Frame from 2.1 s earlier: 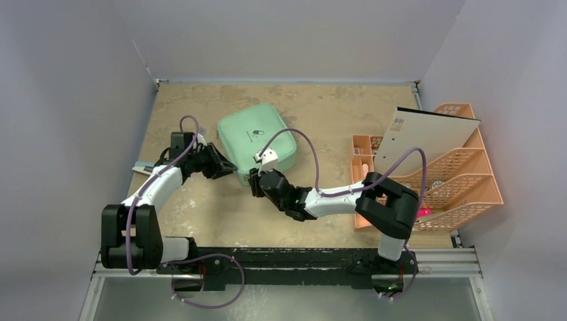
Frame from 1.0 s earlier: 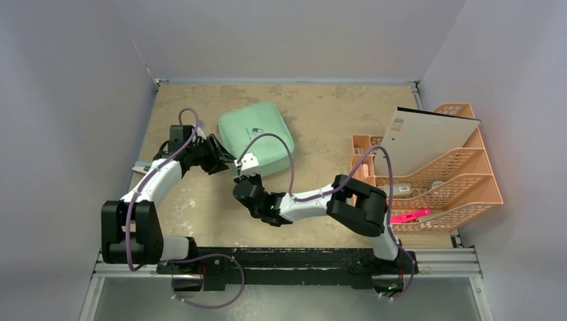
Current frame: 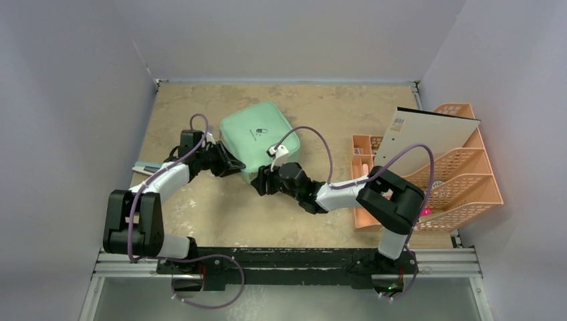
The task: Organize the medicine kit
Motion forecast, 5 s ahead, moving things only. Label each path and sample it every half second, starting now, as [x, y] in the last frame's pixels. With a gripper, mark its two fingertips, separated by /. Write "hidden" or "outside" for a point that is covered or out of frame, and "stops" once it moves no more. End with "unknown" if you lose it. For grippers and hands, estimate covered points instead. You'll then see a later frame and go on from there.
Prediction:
robot's right gripper: [250, 182]/[261, 177] [247, 182]/[259, 178] [245, 183]/[255, 180] [244, 180]/[252, 178] [247, 178]/[251, 177] [252, 177]/[252, 177] [262, 174]/[262, 174] [255, 173]/[255, 173] [252, 175]/[252, 175] [261, 175]/[261, 175] [264, 173]/[264, 173]

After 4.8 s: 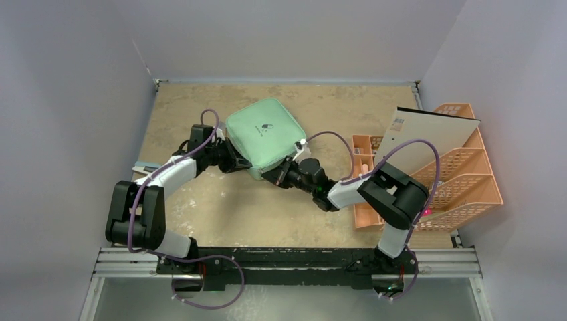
robot's left gripper: [248, 165]/[249, 165] [249, 165]/[250, 164] [252, 167]/[256, 162] [259, 171]/[262, 166] [262, 170]/[263, 169] [262, 170]/[263, 168] [263, 168]/[263, 167] [263, 167]/[263, 166] [263, 167]/[264, 166] [258, 167]/[262, 163] [246, 168]/[254, 162]
robot's right gripper: [264, 174]/[264, 174] [262, 175]/[262, 175] [260, 175]/[260, 175] [259, 175]/[259, 175] [259, 175]/[261, 175] [262, 173]/[271, 171] [261, 180]/[270, 172] [262, 172]/[269, 163] [262, 171]/[265, 167] [262, 169]/[262, 169] [258, 172]/[258, 172]

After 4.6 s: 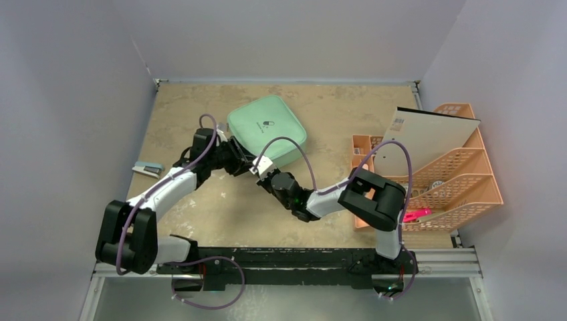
mint green zippered medicine case: [267, 134] [267, 134] [268, 135] [271, 134] [266, 137] [258, 143] stops
robot's left gripper: [255, 166]/[260, 160] [246, 167]/[254, 161] [251, 161]/[252, 160] [250, 160]/[251, 160] [242, 168]/[246, 165] [221, 162]/[229, 153] [223, 172]/[230, 163] [224, 169]/[228, 165] [225, 167]/[228, 163] [225, 162]/[228, 159] [212, 144]/[221, 136]
robot's right gripper: [261, 170]/[261, 170] [258, 173]/[258, 173] [263, 171]/[263, 171] [276, 168]/[276, 168] [281, 167]/[281, 167] [247, 176]/[247, 176] [236, 182]/[236, 182] [245, 183]/[245, 183] [268, 185]/[268, 185] [275, 184]/[275, 184] [259, 182]/[259, 182]

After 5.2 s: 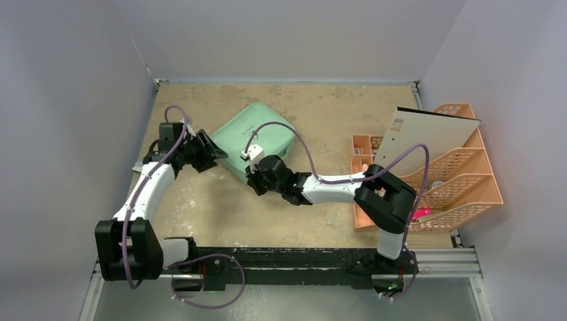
mint green zippered medicine case: [252, 143] [249, 144] [249, 144] [250, 144] [250, 143] [249, 144] [247, 148] [244, 152] [247, 156] [253, 155] [254, 153]
robot's left gripper: [218, 161]/[226, 154] [225, 169]/[231, 162] [229, 168]/[231, 165] [230, 168]/[232, 166] [230, 168]/[232, 166] [228, 163]/[231, 160] [208, 155]/[217, 149] [217, 182]/[225, 174] [223, 172]/[225, 171] [224, 170]/[225, 169] [225, 166]/[226, 165]
robot's right gripper: [248, 182]/[248, 182] [239, 183]/[239, 183] [243, 185]/[244, 185] [260, 178]/[260, 178] [272, 168]/[272, 168] [283, 159]/[283, 159] [262, 178]/[262, 178] [244, 188]/[244, 188] [246, 189]/[246, 189] [263, 195]/[263, 195] [280, 189]/[280, 189]

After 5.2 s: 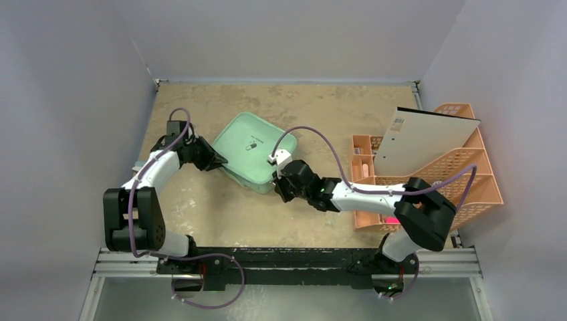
mint green zippered medicine case: [254, 153] [248, 148] [244, 146] [244, 146] [247, 146] [247, 146] [248, 146] [254, 144] [258, 148] [254, 153] [257, 155]
robot's left gripper: [223, 163]/[225, 160] [218, 159]/[225, 151] [226, 173]/[232, 165] [230, 172]/[232, 170] [236, 173]/[238, 171] [236, 173]/[237, 172] [236, 173]/[237, 171] [231, 163]/[234, 159] [217, 159]/[224, 154] [234, 179]/[242, 173] [240, 179]/[242, 176]
robot's right gripper: [276, 188]/[276, 188] [263, 185]/[263, 185] [248, 186]/[248, 186] [250, 187]/[250, 187] [261, 183]/[261, 183] [274, 173]/[274, 173] [288, 161]/[288, 161] [294, 166]/[294, 166] [277, 186]/[277, 186] [260, 193]/[260, 193] [257, 196]/[257, 196]

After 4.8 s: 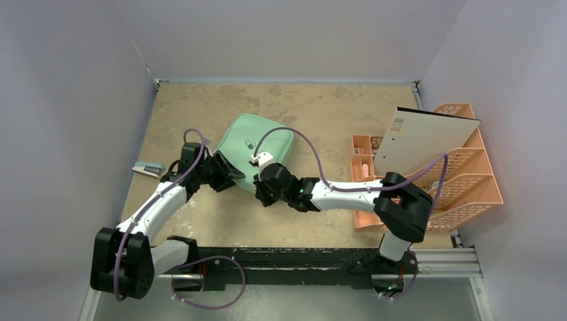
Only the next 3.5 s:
robot's left gripper: [236, 181]/[243, 175] [241, 176]/[242, 176] [241, 176]/[242, 176] [240, 175]/[241, 174] [232, 173]/[237, 169] [222, 149]/[238, 145] [221, 153]/[238, 158] [222, 157]/[239, 162]
robot's right gripper: [256, 195]/[256, 195] [261, 198]/[261, 198] [270, 197]/[270, 197] [275, 192]/[275, 192] [278, 189]/[285, 184] [285, 177]/[309, 165] [302, 160]/[330, 154] [303, 163]/[330, 157]

